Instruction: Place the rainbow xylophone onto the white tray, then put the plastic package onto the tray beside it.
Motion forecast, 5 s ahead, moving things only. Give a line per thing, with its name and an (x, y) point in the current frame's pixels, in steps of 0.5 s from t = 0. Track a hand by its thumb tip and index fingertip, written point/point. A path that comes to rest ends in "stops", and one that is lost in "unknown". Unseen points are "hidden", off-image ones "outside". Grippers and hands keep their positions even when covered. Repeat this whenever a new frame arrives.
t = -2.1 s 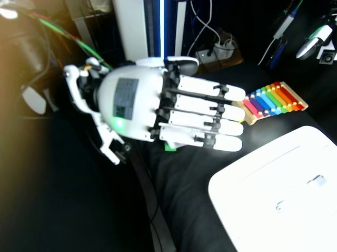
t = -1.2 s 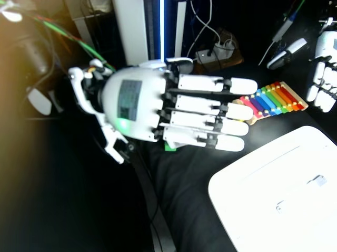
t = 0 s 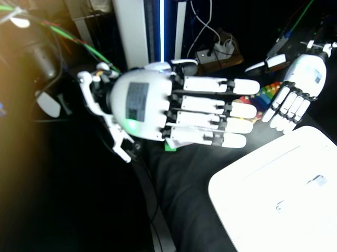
rainbow xylophone: (271, 102) (271, 102) (272, 103) (277, 105) (282, 108) (282, 105) (293, 101) (316, 104) (332, 121) (335, 150) (335, 161)
left robot hand: (196, 66)/(259, 87) (196, 66)/(259, 86) (199, 66)/(260, 87) (198, 63)/(261, 82) (197, 62)/(258, 79) (198, 62)/(258, 79) (199, 62)/(259, 80) (200, 63)/(259, 81) (201, 65)/(259, 81) (202, 67)/(262, 77) (202, 63)/(263, 68)
right robot hand: (245, 71)/(264, 121) (242, 71)/(257, 123) (244, 82)/(259, 129) (252, 93)/(259, 131) (253, 94)/(255, 128) (256, 89)/(256, 120) (266, 83)/(267, 116) (287, 87)/(297, 125) (302, 109)/(325, 153) (303, 143)/(336, 188) (304, 157)/(336, 197)

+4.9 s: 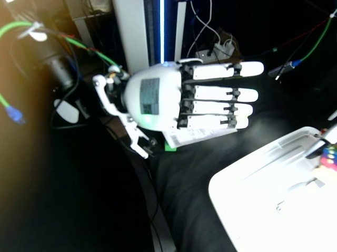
rainbow xylophone: (335, 160) (334, 163) (331, 166) (332, 166) (329, 171) (319, 183) (318, 185) stops
left robot hand: (202, 63)/(263, 68) (202, 62)/(263, 67) (201, 61)/(263, 65) (202, 61)/(264, 64) (202, 61)/(263, 64) (201, 62)/(263, 64) (198, 67)/(261, 72) (187, 79)/(248, 108) (183, 82)/(242, 117) (183, 83)/(240, 117) (181, 88)/(234, 121)
right robot hand: (304, 156)/(336, 197) (302, 160)/(336, 198) (295, 162)/(336, 200) (297, 163)/(336, 200) (298, 164)/(336, 200) (301, 163)/(336, 197) (307, 138)/(336, 173) (296, 111)/(336, 149) (300, 103)/(336, 142) (294, 97)/(334, 137) (287, 95)/(328, 134)

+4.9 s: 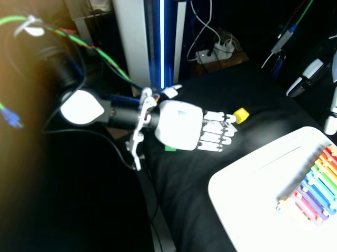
flat plastic package: (198, 129) (198, 129) (198, 129) (198, 129) (196, 126) (194, 124) (197, 126) (207, 133) (215, 138) hidden hidden
green block: (171, 145) hidden hidden hidden hidden hidden (168, 153) (168, 153) (168, 153) hidden hidden
left robot hand: (182, 87)/(235, 120) (178, 94)/(230, 124) (175, 102)/(226, 128) (171, 110)/(221, 132) (175, 112)/(218, 130) (179, 113)/(216, 129) (186, 118)/(219, 129) (197, 125)/(231, 134) (211, 133)/(246, 140) (234, 143)/(276, 152) (257, 153)/(306, 163)
right robot hand: (287, 95)/(329, 133) (286, 96)/(328, 135) (285, 96)/(326, 136) (284, 97)/(325, 137) (284, 98)/(323, 137) (284, 99)/(321, 137) (284, 100)/(319, 138) (283, 99)/(318, 138) (283, 99)/(318, 138) (281, 98)/(316, 138) (280, 97)/(314, 138)

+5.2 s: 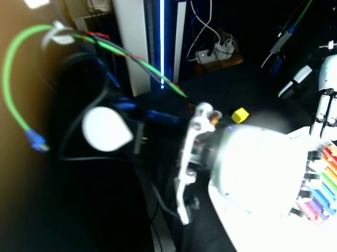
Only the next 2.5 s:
flat plastic package: hidden hidden hidden hidden (265, 162) (264, 169)
left robot hand: (266, 157)/(318, 168) (282, 150)/(323, 157) (271, 150)/(312, 159) (259, 151)/(305, 169) (244, 140)/(314, 180) (234, 129)/(313, 183)
right robot hand: (279, 97)/(313, 138) (280, 97)/(315, 137) (279, 96)/(313, 138) (278, 96)/(311, 137) (277, 96)/(308, 135) (274, 94)/(304, 134)

